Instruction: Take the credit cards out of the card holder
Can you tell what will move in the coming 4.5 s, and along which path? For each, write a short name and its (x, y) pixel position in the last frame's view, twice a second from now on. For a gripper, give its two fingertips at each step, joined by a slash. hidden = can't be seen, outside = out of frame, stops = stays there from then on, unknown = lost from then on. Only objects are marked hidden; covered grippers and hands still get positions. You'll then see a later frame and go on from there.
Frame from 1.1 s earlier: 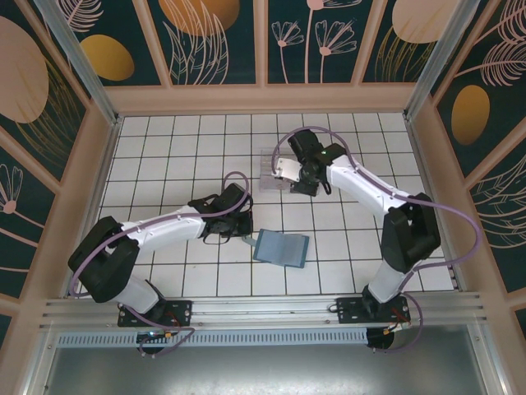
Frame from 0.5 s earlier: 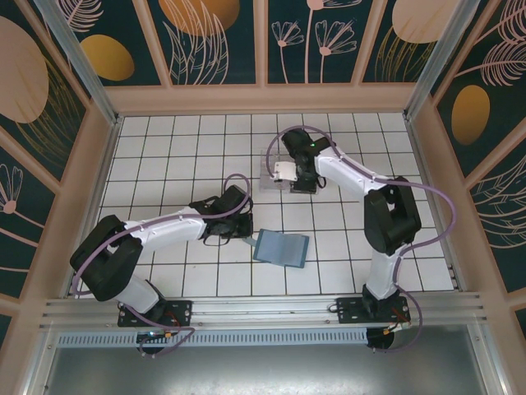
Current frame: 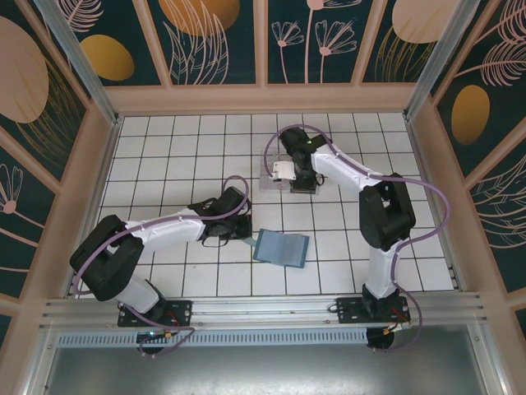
robot's left gripper: (250, 228)/(251, 228) (250, 229)/(251, 229) (249, 229)/(250, 229) (249, 229)/(250, 229) (247, 228)/(249, 228) (215, 196)/(239, 192) (169, 184)/(197, 178) (127, 195)/(155, 181) (133, 183)/(161, 173) (139, 179)/(167, 172)
robot's right gripper: (302, 179)/(302, 179) (306, 178)/(306, 178) (305, 182)/(305, 182) (307, 177)/(307, 175) (309, 165)/(310, 158) (318, 173)/(339, 152) (356, 181)/(385, 182) (359, 178)/(388, 182) stops

